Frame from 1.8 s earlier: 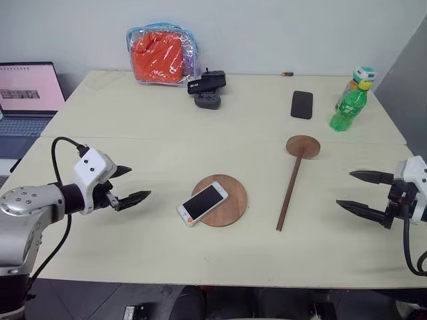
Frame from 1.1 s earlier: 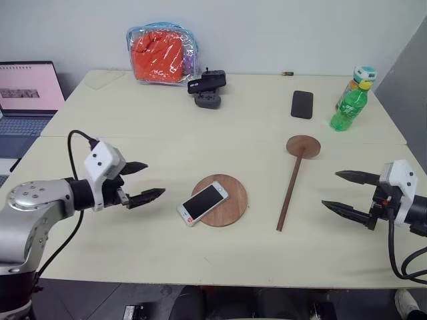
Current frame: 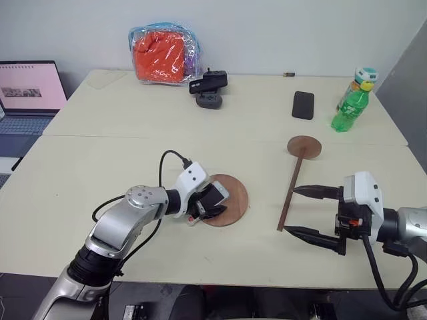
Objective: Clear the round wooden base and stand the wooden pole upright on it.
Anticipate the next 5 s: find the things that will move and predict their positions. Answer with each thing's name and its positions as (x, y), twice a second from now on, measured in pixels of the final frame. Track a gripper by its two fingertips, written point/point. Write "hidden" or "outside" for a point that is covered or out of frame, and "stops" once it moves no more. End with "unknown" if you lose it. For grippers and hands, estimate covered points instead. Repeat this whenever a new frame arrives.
white smartphone: (203, 203) (203, 203) (205, 204) (206, 204) (206, 204) (206, 204) (206, 206) (202, 201) (172, 175) (138, 171) (117, 169)
left gripper: (228, 207)/(212, 185) (224, 205)/(215, 190) (223, 205)/(219, 194) (218, 199)/(216, 187) (217, 211)/(206, 191) (220, 211)/(205, 191) (222, 212)/(206, 192) (216, 206)/(201, 188) (185, 177)/(169, 161) (151, 167)/(132, 161) (131, 163)/(108, 162)
right gripper: (283, 227)/(292, 190) (281, 228)/(290, 190) (278, 229)/(287, 190) (280, 227)/(286, 188) (274, 227)/(282, 189) (272, 231)/(279, 192) (270, 234)/(277, 194) (270, 233)/(277, 193) (268, 225)/(274, 185) (254, 213)/(259, 173) (247, 208)/(250, 168)

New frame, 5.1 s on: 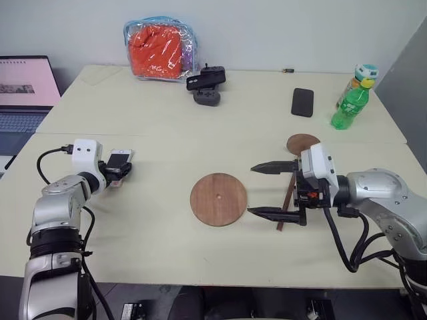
white smartphone: (117, 169) (115, 169) hidden hidden hidden hidden hidden hidden (109, 170) stops
wooden pole with round top: (296, 173) (296, 173) (296, 173) (296, 173) (296, 173) (296, 172) (262, 148) (228, 124) (204, 117) (202, 131) (197, 139)
left gripper: (131, 164)/(107, 162) (175, 220)/(161, 195) (179, 181)/(166, 151) (199, 187)/(191, 154) (219, 193)/(217, 158) (235, 197)/(235, 161) (213, 209)/(210, 174) (190, 220)/(186, 186) (179, 226)/(172, 194) (183, 225)/(177, 192) (183, 225)/(177, 193)
right gripper: (247, 209)/(250, 169) (272, 205)/(278, 168) (292, 195)/(304, 164) (290, 183)/(302, 162) (287, 172)/(299, 160) (286, 164)/(296, 158) (250, 148)/(263, 143) (215, 133)/(229, 128) (191, 131)/(206, 125) (191, 145)/(204, 138) (189, 155)/(202, 147)

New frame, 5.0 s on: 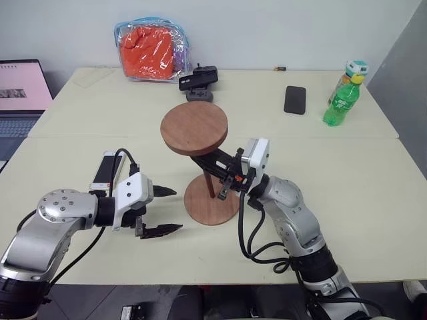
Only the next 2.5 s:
wooden pole with round top: (197, 139) (205, 137) (204, 141) (205, 141) (209, 139) (209, 139)
left gripper: (183, 225)/(177, 193) (185, 223)/(178, 192) (184, 220)/(177, 189) (186, 216)/(178, 185) (187, 215)/(179, 185) (184, 204)/(173, 175)
right gripper: (189, 155)/(202, 147) (194, 150)/(206, 145) (194, 155)/(207, 148) (195, 153)/(207, 147) (199, 182)/(216, 157) (243, 207)/(253, 176)

